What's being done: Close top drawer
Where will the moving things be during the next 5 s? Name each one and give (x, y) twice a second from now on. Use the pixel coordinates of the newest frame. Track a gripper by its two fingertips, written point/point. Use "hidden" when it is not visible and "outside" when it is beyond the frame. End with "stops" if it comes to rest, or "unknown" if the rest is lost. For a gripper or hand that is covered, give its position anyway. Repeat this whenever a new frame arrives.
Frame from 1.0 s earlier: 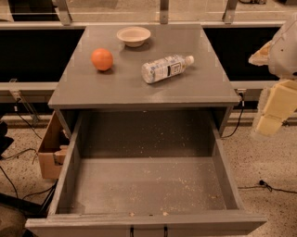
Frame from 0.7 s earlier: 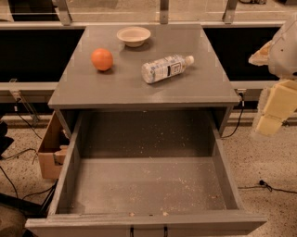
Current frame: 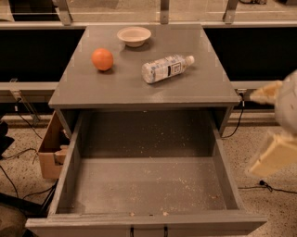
grey drawer with black handle: (147, 176) (147, 176) (147, 176) (147, 176) (147, 176) (147, 176) (147, 176) (147, 174) (147, 167) (147, 158) (146, 148)
white gripper with yellow fingers: (251, 97)/(248, 173) (240, 171)/(239, 195) outside outside outside outside outside outside (176, 230)/(177, 235) (171, 222)/(172, 228) (160, 202)/(161, 207)

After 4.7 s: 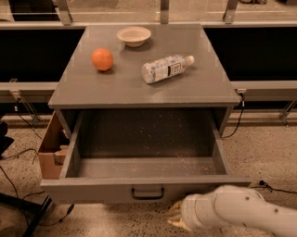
grey drawer with black handle: (147, 156) (146, 144) (146, 140) (146, 139) (146, 133) (146, 132) (146, 131) stops
white gripper with yellow fingers: (167, 214)/(168, 221) (157, 196)/(157, 201) (154, 187)/(155, 191) (156, 184)/(156, 187) (158, 179)/(159, 182) (162, 170)/(163, 174) (165, 165)/(166, 168) (166, 160)/(167, 163) (168, 160)/(168, 164) (175, 168)/(177, 172) (195, 184)/(197, 189)

